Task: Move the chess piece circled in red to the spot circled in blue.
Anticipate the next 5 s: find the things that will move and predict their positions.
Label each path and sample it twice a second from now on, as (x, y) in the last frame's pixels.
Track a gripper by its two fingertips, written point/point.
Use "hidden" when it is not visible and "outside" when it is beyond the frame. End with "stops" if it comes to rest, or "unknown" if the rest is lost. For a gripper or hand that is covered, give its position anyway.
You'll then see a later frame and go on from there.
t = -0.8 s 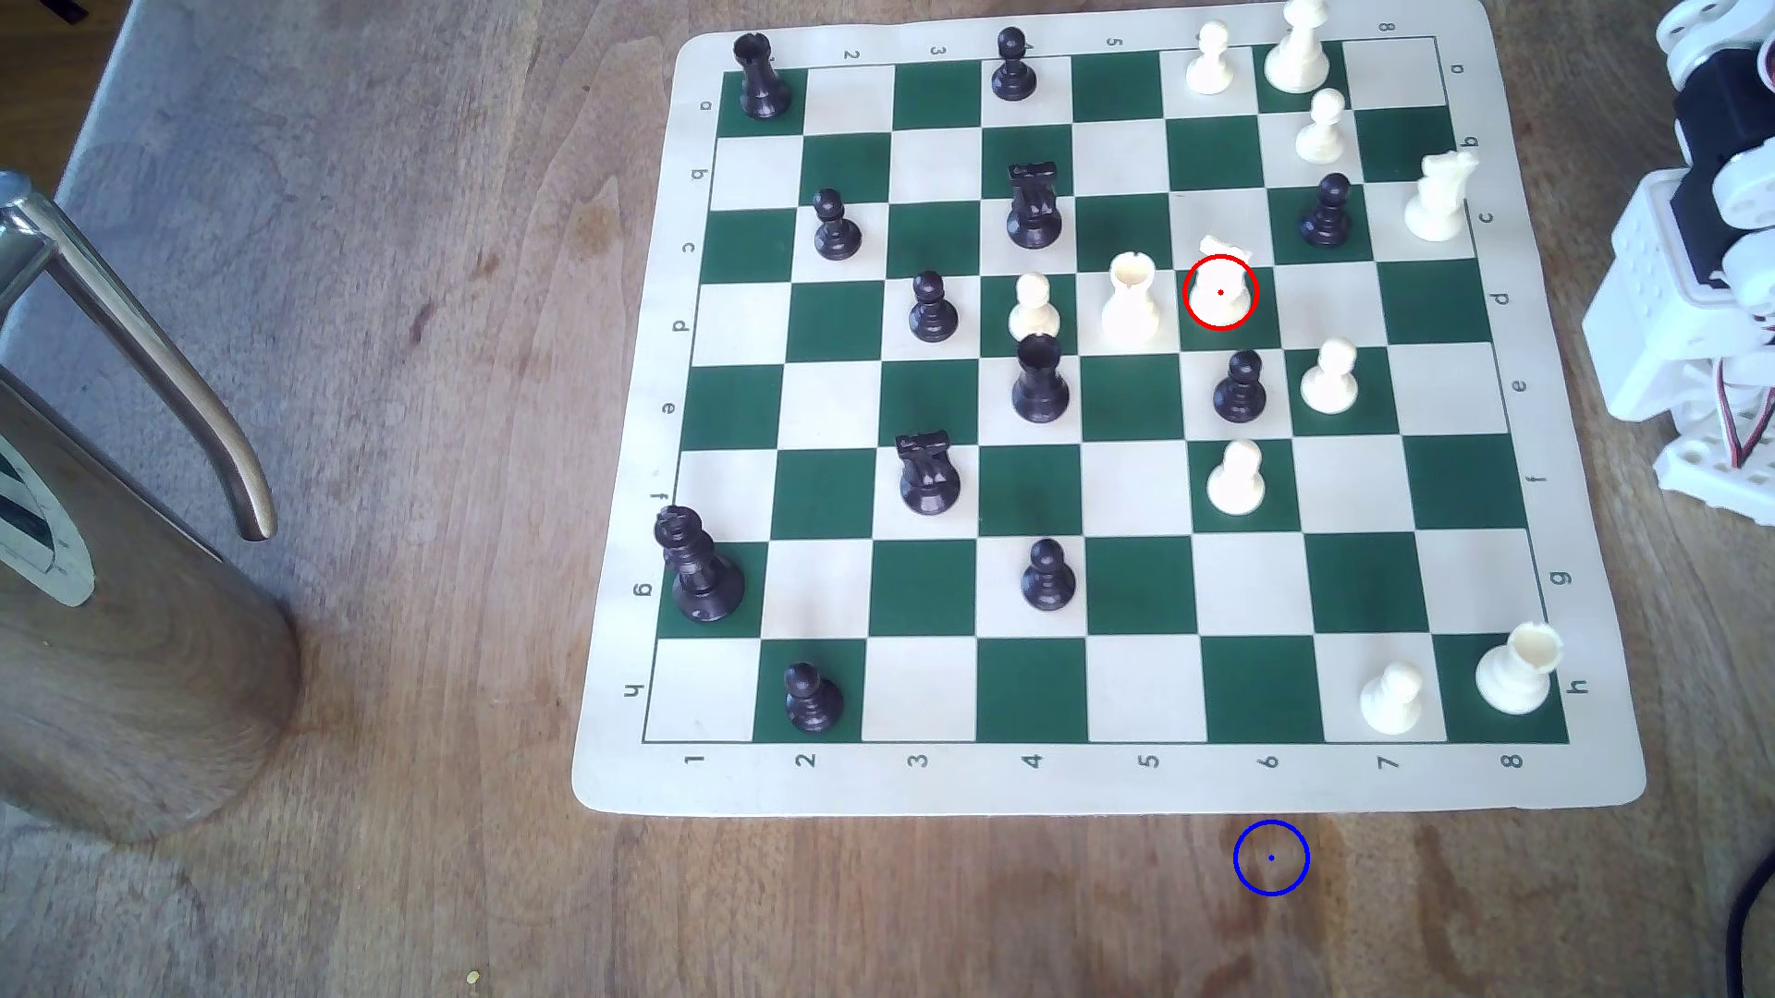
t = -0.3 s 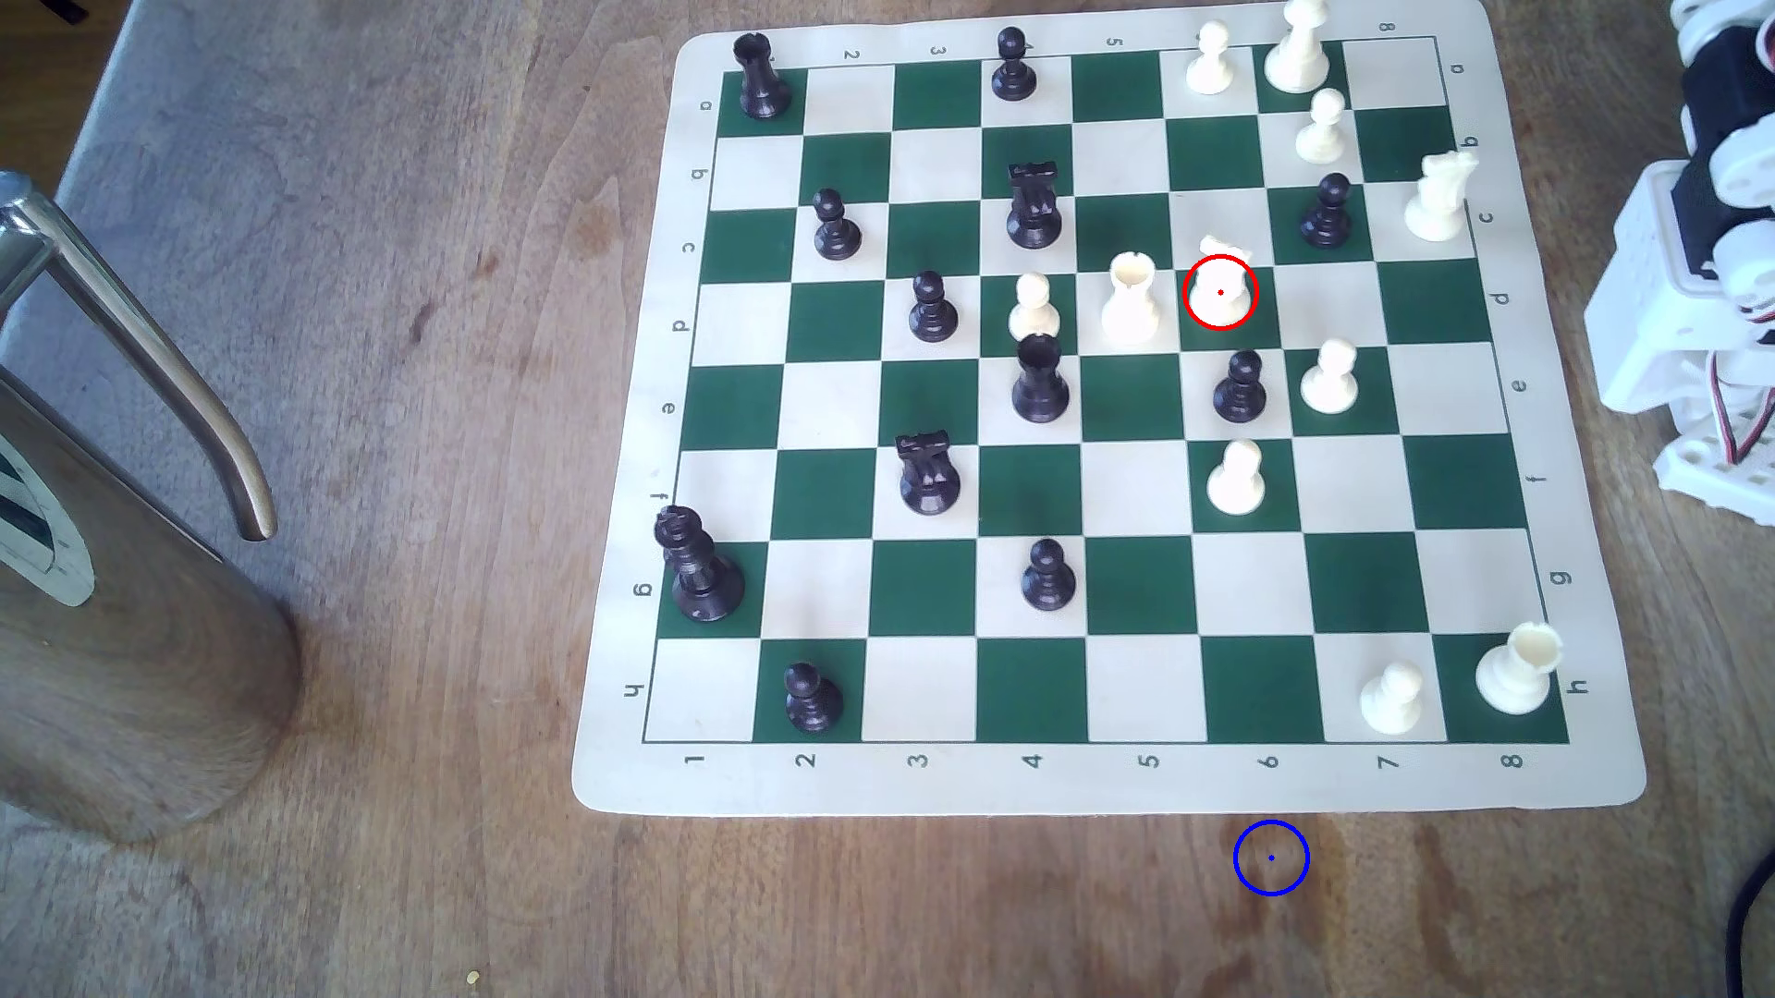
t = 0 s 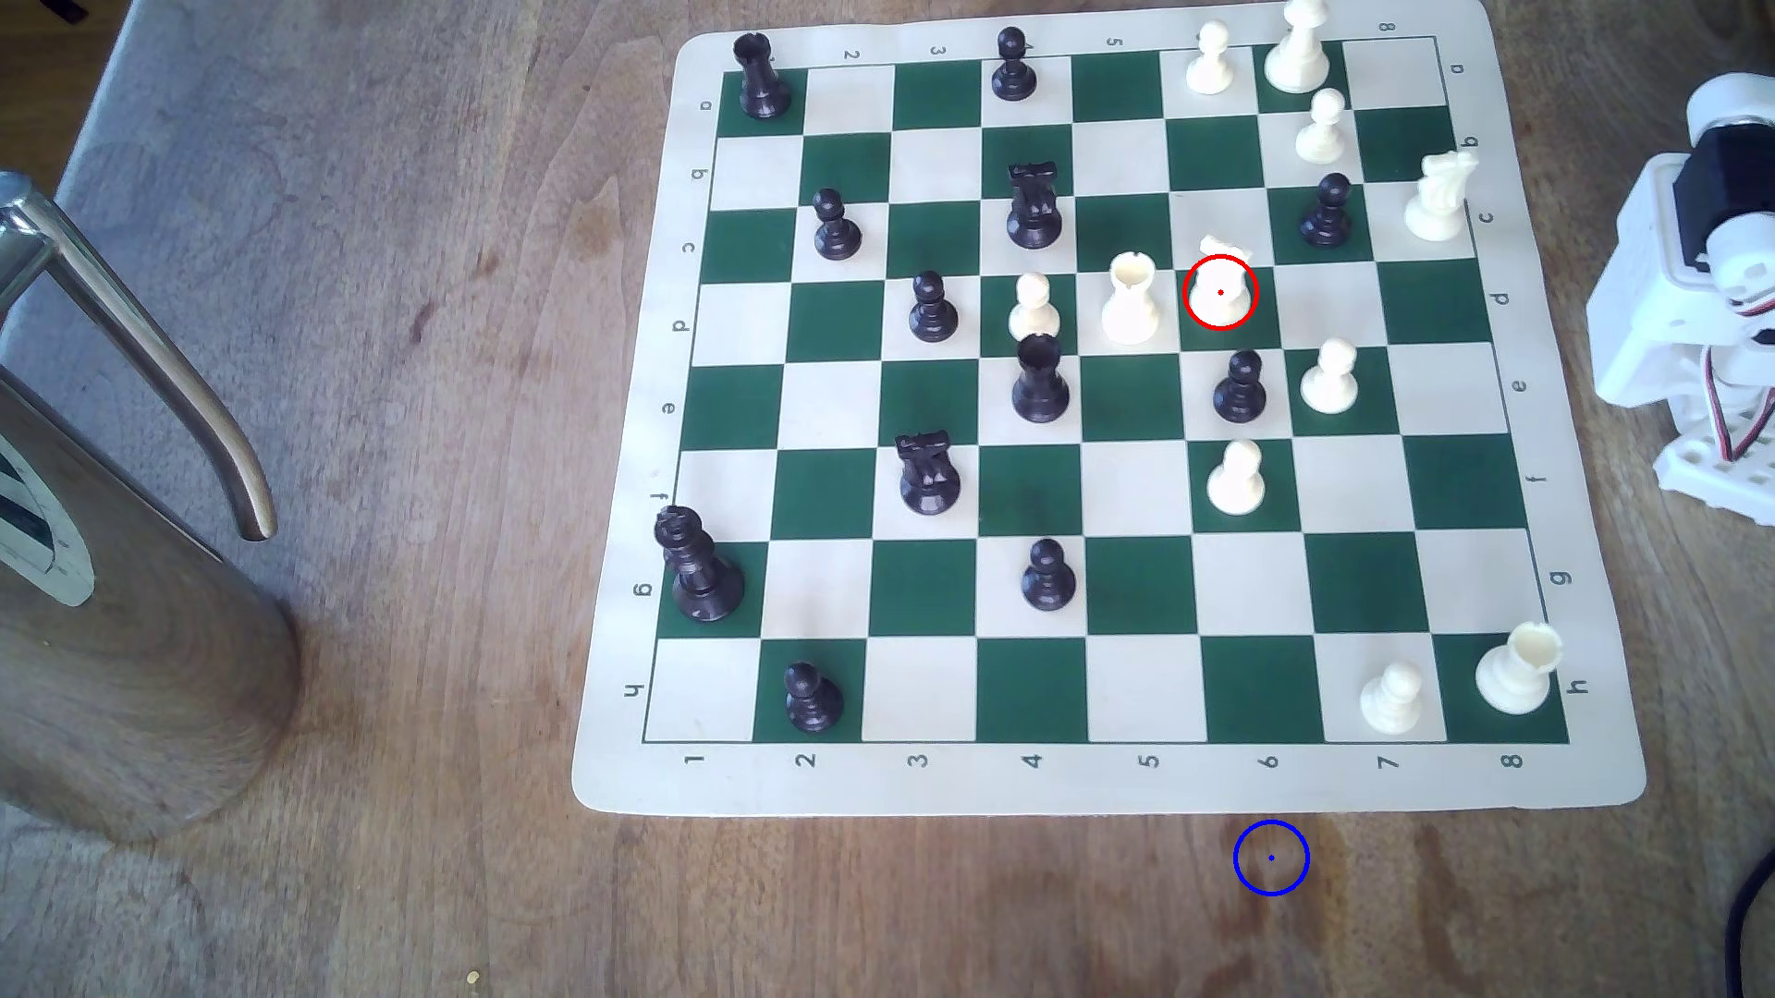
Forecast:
white chess knight: (1220, 283) (1220, 283) (1220, 283) (1220, 283) (1220, 283) (1220, 283) (1220, 283) (1220, 283) (1224, 283) (1243, 285) (1278, 403)
gripper: outside outside outside (1344, 93)/(1348, 87) (1268, 199)/(1286, 174) (1242, 244)/(1269, 207) (1221, 272)/(1242, 240) (1201, 292)/(1219, 264) (1212, 305)/(1216, 298) (1240, 259)/(1243, 253) (1309, 441)/(1308, 433)

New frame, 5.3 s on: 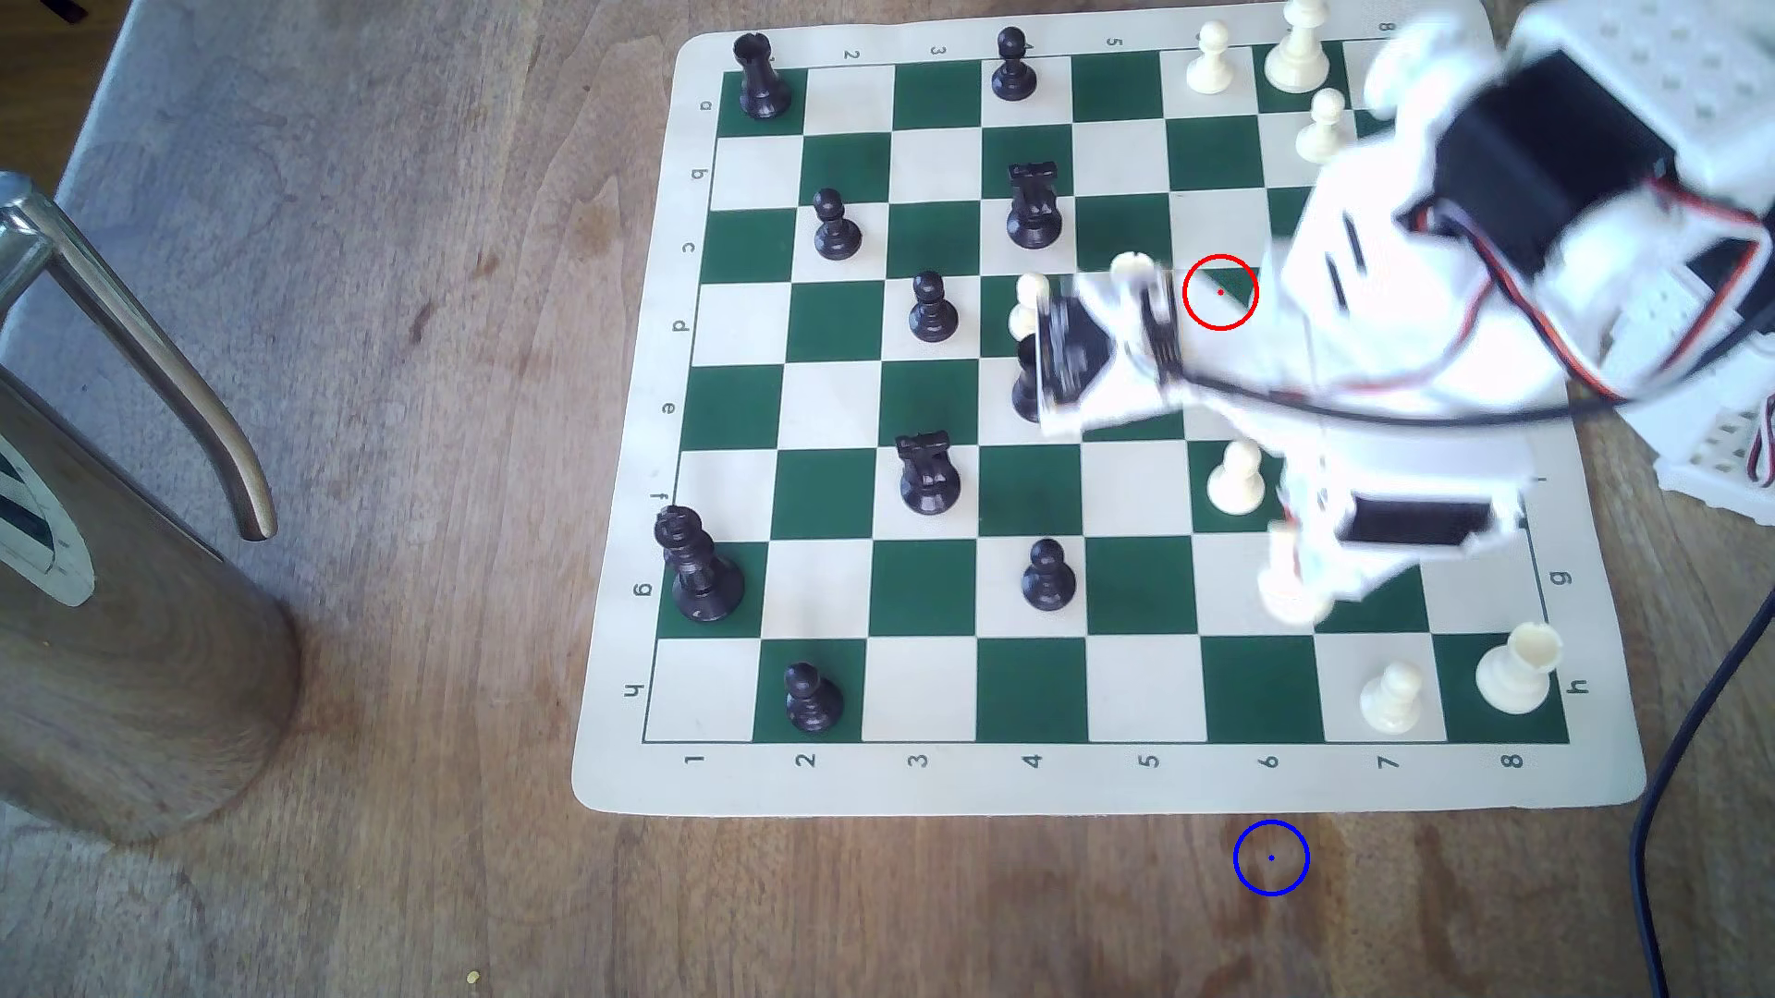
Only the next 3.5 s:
white chess knight: (1298, 574) (1284, 772) (1266, 863) stops
gripper: (1327, 597)/(1324, 588) (1282, 778)/(1278, 769) (1316, 894)/(1312, 885) (1303, 874)/(1299, 865) (1322, 881)/(1312, 861) (1390, 784)/(1337, 700) (1371, 538)/(1348, 476) (1389, 323)/(1386, 278)

